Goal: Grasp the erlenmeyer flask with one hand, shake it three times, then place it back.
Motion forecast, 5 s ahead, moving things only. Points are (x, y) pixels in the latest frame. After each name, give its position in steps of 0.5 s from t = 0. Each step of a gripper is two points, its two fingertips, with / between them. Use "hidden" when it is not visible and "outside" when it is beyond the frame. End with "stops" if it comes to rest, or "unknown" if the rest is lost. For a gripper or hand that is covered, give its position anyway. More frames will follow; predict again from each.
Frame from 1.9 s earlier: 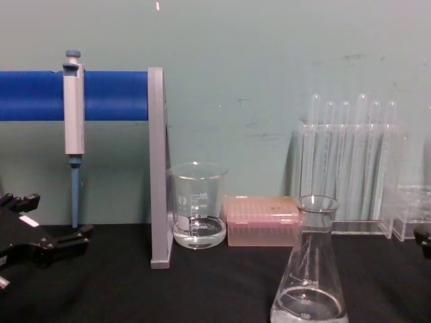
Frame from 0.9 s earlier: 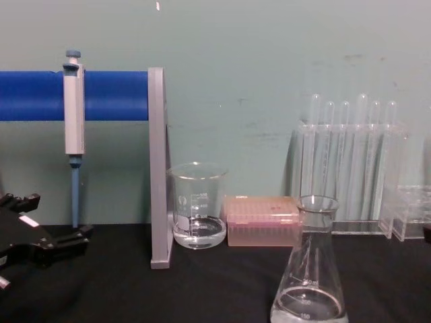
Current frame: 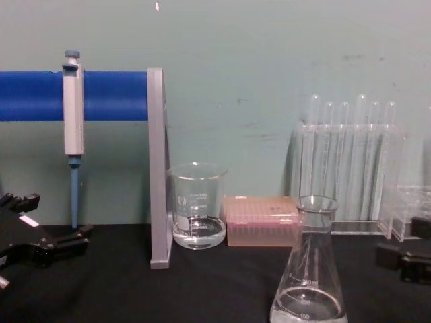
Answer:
glass erlenmeyer flask: (311, 276) (311, 276) (311, 276) (311, 276) (311, 276) (311, 276) (311, 276) (311, 276) (311, 276) (310, 264) (316, 234)
robot's right gripper: (379, 252)/(412, 224) (336, 250)/(368, 224) (308, 240)/(339, 215) (294, 235)/(324, 211) (290, 235)/(319, 212) (290, 235)/(320, 211) (291, 234)/(319, 212) (297, 228)/(312, 216) (298, 228)/(312, 217) (297, 219)/(312, 209) (304, 168)/(322, 160)

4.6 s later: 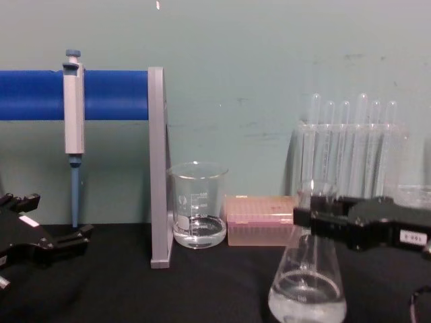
glass erlenmeyer flask: (309, 261) (317, 227) (319, 199) (286, 203) (229, 222) (245, 210) (348, 186) (358, 184) (288, 192) (248, 205) (300, 191)
robot's right gripper: (297, 211)/(312, 201) (308, 159)/(327, 151) (312, 148)/(334, 141) (273, 149)/(294, 139) (196, 169)/(216, 153) (213, 158)/(233, 145) (346, 130)/(371, 123) (389, 127)/(416, 121) (275, 138)/(298, 127) (215, 154)/(237, 139) (283, 136)/(307, 125)

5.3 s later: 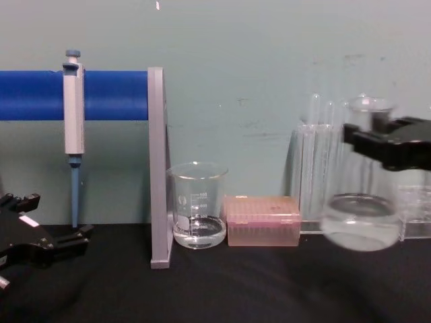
glass erlenmeyer flask: (363, 180) (387, 179) (300, 192) (251, 208) (256, 207) (300, 192) (376, 173) (357, 176) (322, 188) (288, 200) (262, 211)
robot's right gripper: (352, 129)/(377, 121) (377, 129)/(403, 122) (279, 140)/(301, 130) (233, 151)/(254, 140) (236, 152)/(257, 141) (286, 137)/(308, 128) (380, 121)/(405, 115) (338, 123)/(361, 117) (250, 148)/(270, 139) (244, 150)/(263, 141) (248, 154)/(267, 144)

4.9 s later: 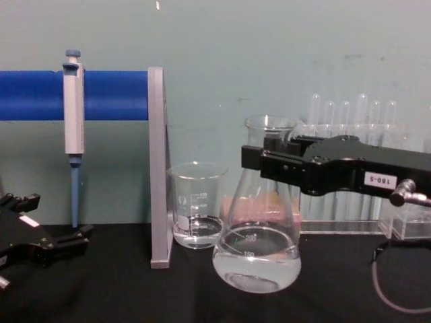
glass erlenmeyer flask: (260, 210) (265, 223) (265, 246) (264, 267) (262, 278) (265, 283) (265, 289) stops
robot's right gripper: (246, 152)/(266, 143) (253, 161)/(271, 151) (251, 193)/(267, 180) (246, 215)/(262, 202) (245, 228)/(260, 213) (247, 235)/(262, 220) (248, 240)/(263, 225) (248, 243)/(263, 229) (249, 242)/(264, 229) (249, 242)/(264, 229) (243, 246)/(267, 224)

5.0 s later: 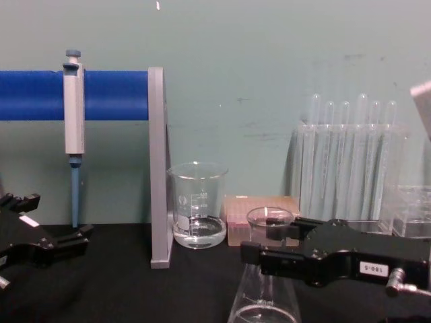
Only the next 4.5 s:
robot's right gripper: (243, 246)/(267, 224) (240, 251)/(273, 221) (250, 257)/(281, 226) (332, 266)/(360, 237) (367, 195)/(413, 176) (359, 206)/(409, 197) (353, 231)/(402, 223) stops

